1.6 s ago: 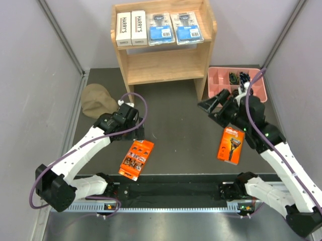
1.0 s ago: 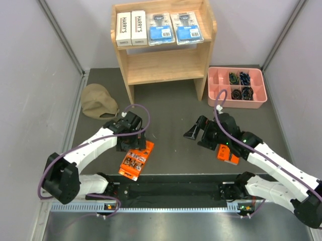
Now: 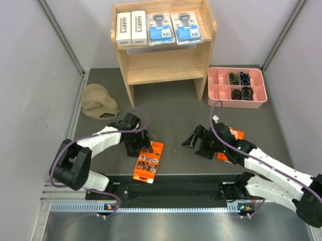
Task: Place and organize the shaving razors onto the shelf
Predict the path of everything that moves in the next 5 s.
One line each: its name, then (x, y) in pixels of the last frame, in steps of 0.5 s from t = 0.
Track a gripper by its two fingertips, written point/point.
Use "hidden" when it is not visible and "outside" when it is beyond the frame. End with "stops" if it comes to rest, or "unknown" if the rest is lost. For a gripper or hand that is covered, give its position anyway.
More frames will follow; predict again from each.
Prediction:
orange razor pack with barcode: (148, 162) (157, 164) (166, 166) (166, 174) (166, 178) (165, 177) (168, 174) (168, 154) (170, 115) (167, 97) (170, 98)
robot's left gripper: (140, 156)/(153, 152) (160, 163)/(173, 160) (158, 162)/(171, 159) (157, 169)/(170, 167) (155, 181)/(170, 178) (157, 180)/(164, 177) (159, 178)/(162, 177) (162, 158)/(166, 157) (166, 117)/(169, 116) (161, 103)/(163, 101) (164, 105)/(166, 103)
robot's right gripper: (183, 145)/(195, 152) (179, 156)/(192, 162) (170, 171)/(176, 172) (169, 174)/(175, 175) (169, 184)/(176, 184) (169, 184)/(176, 184) (171, 179)/(180, 180) (177, 159)/(190, 161) (189, 144)/(201, 145) (184, 137)/(193, 137) (175, 132)/(184, 132)

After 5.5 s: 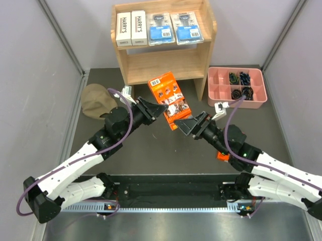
orange razor pack with barcode: (170, 100) (169, 99) (168, 98) (169, 102) (171, 105) (170, 110) (166, 113) (161, 114) (157, 107) (153, 89) (151, 72)
robot's left gripper: (165, 107)/(167, 106) (165, 108)/(167, 106) (163, 106)/(164, 104) (158, 111)/(164, 103) (138, 107)/(154, 101) (126, 116)/(146, 116) (121, 119)/(140, 118) (100, 133)/(114, 123) (101, 134)/(116, 124) (104, 135)/(118, 125) (105, 135)/(119, 126)
robot's right gripper: (175, 120)/(182, 122) (173, 117)/(176, 118) (173, 115)/(174, 115) (175, 118)/(175, 119) (178, 120)/(179, 120) (178, 124)/(179, 124) (173, 125)/(174, 126) (169, 126)/(170, 126) (164, 119)/(166, 119) (157, 101)/(158, 102) (156, 82)/(156, 83)

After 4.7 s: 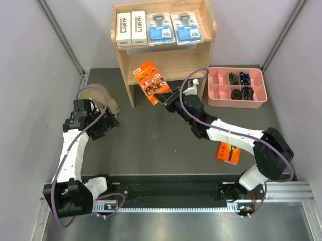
orange razor pack with barcode: (152, 83) (150, 66) (144, 62) (139, 59) (138, 64) (137, 67) stops
robot's left gripper: (105, 134)/(119, 125) (105, 135)/(120, 126) (107, 137)/(121, 128) (107, 138)/(121, 128) (107, 138)/(121, 129) (107, 139)/(121, 130) (107, 139)/(121, 130) (107, 139)/(121, 130) (109, 139)/(122, 130) (114, 135)/(127, 126) (118, 133)/(130, 124)
robot's right gripper: (156, 95)/(157, 96) (152, 78)/(152, 79) (143, 72)/(144, 74) (135, 71)/(136, 73) (134, 77)/(135, 79) (127, 82)/(133, 90) (132, 89)/(141, 99) (130, 86)/(139, 96) (142, 96)/(153, 104) (184, 108)/(199, 115) (210, 123)/(225, 131)

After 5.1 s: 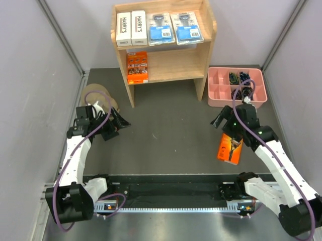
orange Gillette Fusion razor pack: (231, 146) (231, 146) (230, 145) (221, 139) (209, 133) (209, 133) (207, 134) (200, 141) (190, 158) (182, 172) (180, 176)
robot's left gripper: (119, 133)/(130, 124) (122, 135)/(133, 126) (124, 135)/(134, 126) (140, 138)/(151, 131) (162, 134)/(174, 129) (185, 131)/(196, 127) (197, 133)/(205, 131) (191, 144)/(195, 143) (180, 161)/(184, 161) (170, 173)/(175, 173) (167, 171)/(177, 170)
robot's right gripper: (212, 123)/(227, 133) (232, 132)/(244, 145) (228, 141)/(239, 153) (216, 139)/(227, 146) (205, 138)/(218, 140) (211, 137)/(224, 141) (207, 132)/(216, 136) (200, 139)/(208, 141) (189, 156)/(197, 156) (183, 176)/(191, 175) (181, 173)/(191, 173)

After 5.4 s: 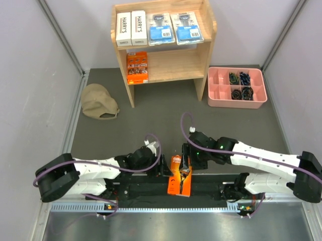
orange Gillette Fusion razor pack: (180, 176) (181, 176) (185, 173) (180, 160) (166, 140) (159, 127) (158, 121) (156, 118) (155, 116) stops
robot's left gripper: (164, 175)/(173, 174) (171, 178)/(177, 177) (177, 179)/(179, 178) (180, 158)/(182, 159) (159, 147)/(162, 146) (151, 128)/(153, 127) (153, 127)/(153, 125) (151, 123)/(151, 121) (150, 123)/(150, 121) stops
robot's right gripper: (180, 168)/(191, 168) (182, 165)/(193, 166) (183, 163)/(194, 164) (183, 157)/(193, 158) (180, 149)/(190, 149) (179, 150)/(191, 150) (175, 150)/(184, 150) (164, 145)/(172, 144) (161, 134)/(169, 134) (159, 133)/(163, 133) (158, 132)/(162, 132)

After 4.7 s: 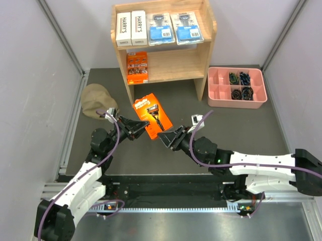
orange Gillette Fusion razor pack: (152, 116) (153, 118) (153, 118) (156, 118) (161, 119) (165, 115) (169, 96) (169, 76) (162, 63) (159, 61) (159, 62)
robot's left gripper: (149, 124)/(149, 122) (150, 125)/(149, 123) (150, 126)/(149, 122) (148, 128)/(151, 119) (114, 130)/(130, 121) (113, 131)/(129, 124) (117, 133)/(133, 126) (120, 136)/(135, 129) (120, 137)/(136, 131) (121, 138)/(136, 132) (122, 141)/(137, 134)
robot's right gripper: (159, 133)/(162, 133) (157, 131)/(162, 131) (158, 129)/(159, 130) (160, 131)/(162, 131) (165, 131)/(167, 131) (169, 126)/(171, 127) (172, 108)/(174, 109) (171, 87)/(173, 88) (164, 72)/(166, 73) (159, 68)/(161, 70) (159, 70)/(161, 72)

